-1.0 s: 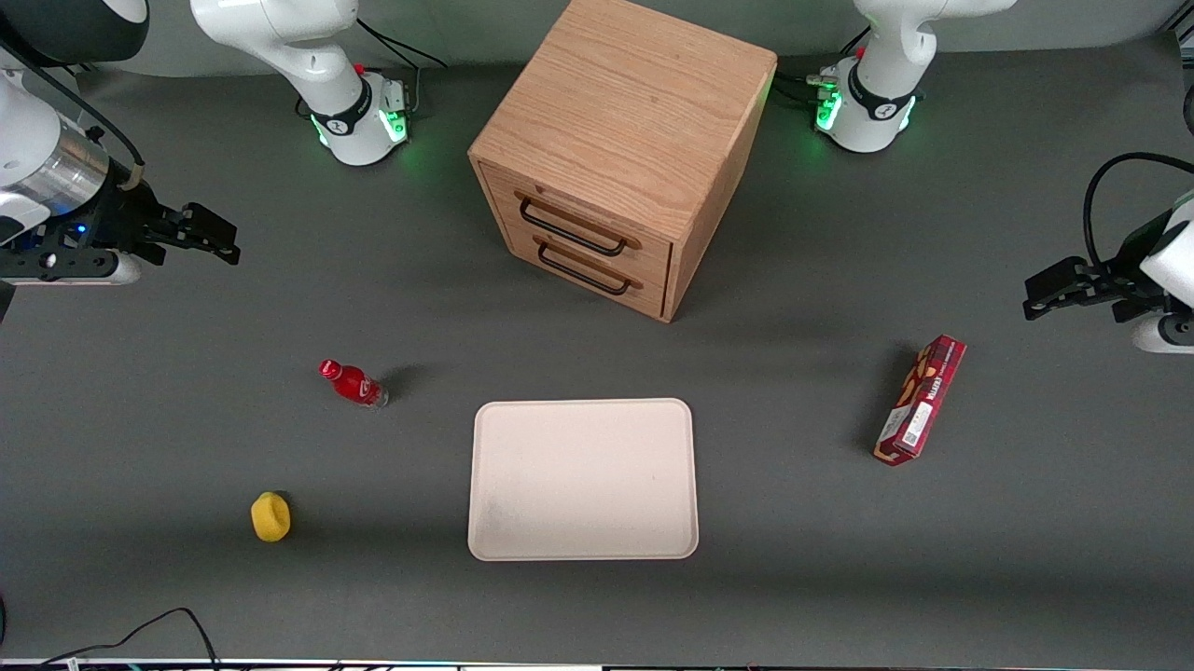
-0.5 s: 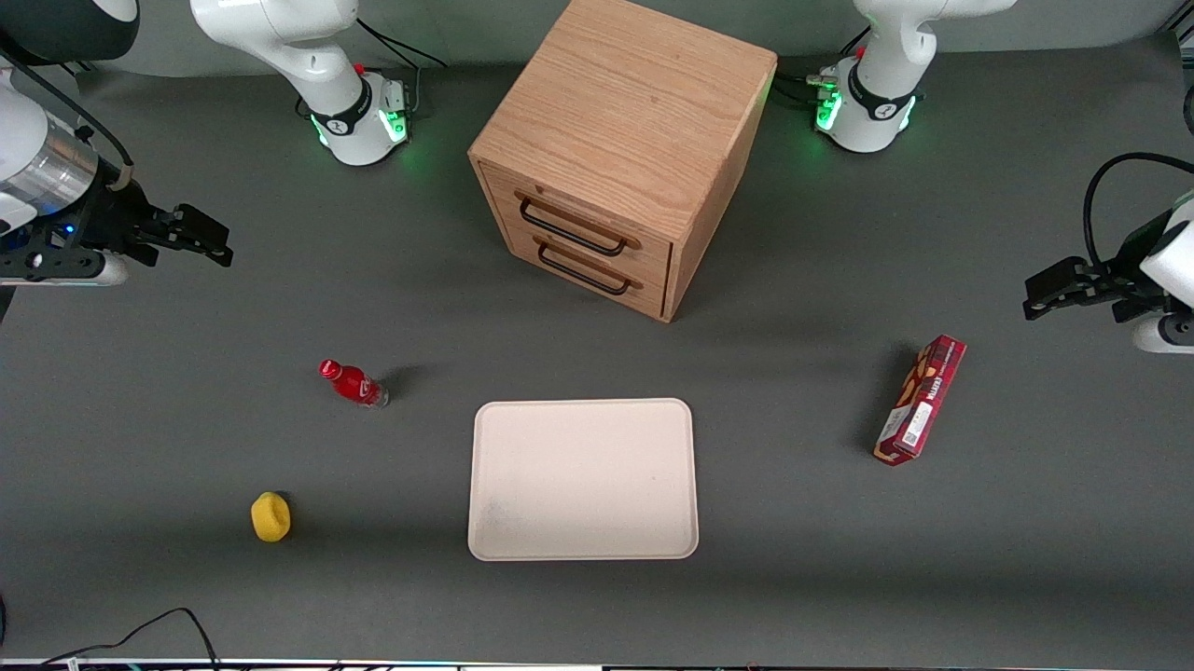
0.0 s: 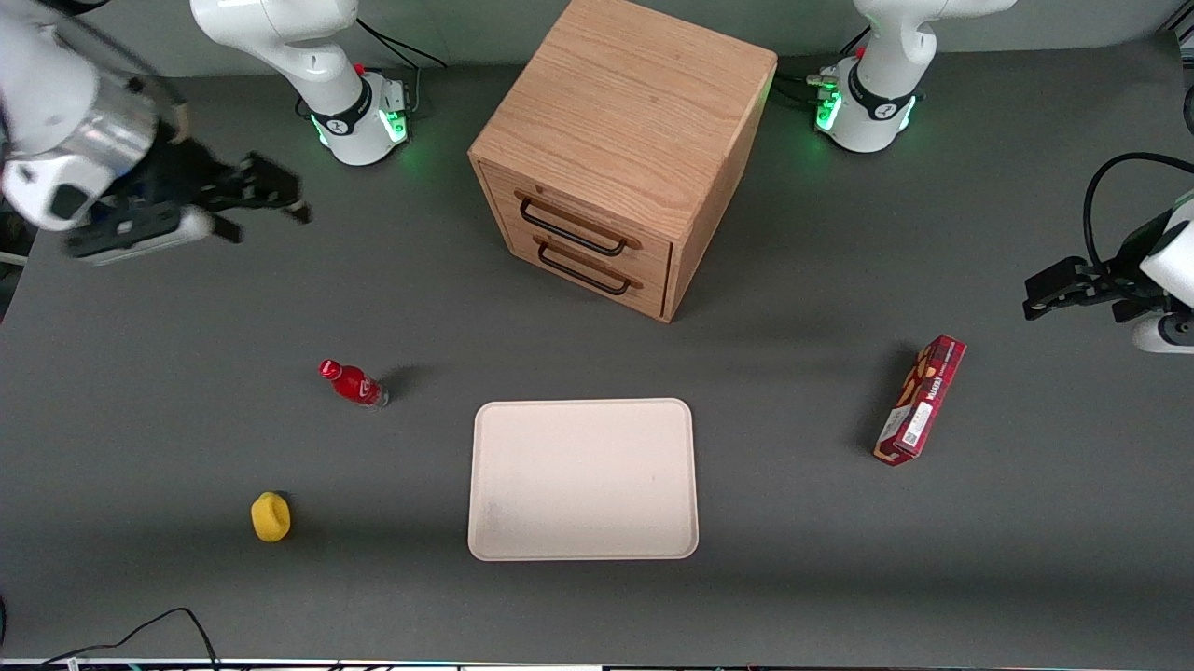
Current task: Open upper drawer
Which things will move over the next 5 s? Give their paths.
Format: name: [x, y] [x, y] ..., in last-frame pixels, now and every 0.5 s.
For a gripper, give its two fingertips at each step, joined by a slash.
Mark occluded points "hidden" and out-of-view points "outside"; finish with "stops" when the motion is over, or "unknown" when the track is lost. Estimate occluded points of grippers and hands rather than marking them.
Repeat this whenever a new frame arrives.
wooden upper drawer with black handle: [610, 162] [610, 162] [610, 162] [610, 162] [610, 162] [604, 174] [583, 213] [563, 245] [550, 270] [539, 290] [536, 293]
gripper: [244, 236]/[307, 218] [432, 236]/[480, 187] [515, 274]/[546, 222] [546, 277]/[574, 227] [555, 278]/[583, 229] [552, 294]/[579, 245] [529, 344]/[561, 297] [509, 384]/[539, 336] [475, 415]/[504, 365] [456, 438]/[487, 386] [355, 395]/[411, 336]

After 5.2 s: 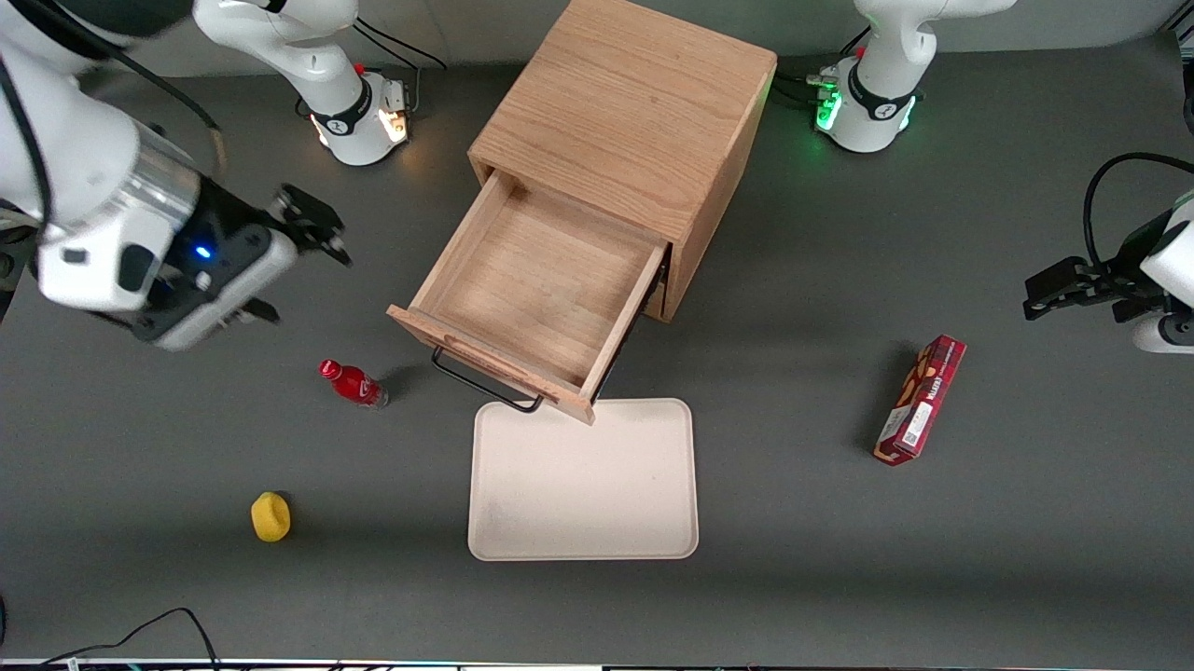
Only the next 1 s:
gripper: [272, 307]/[337, 256] [150, 236]/[218, 212] [180, 230]/[245, 216]

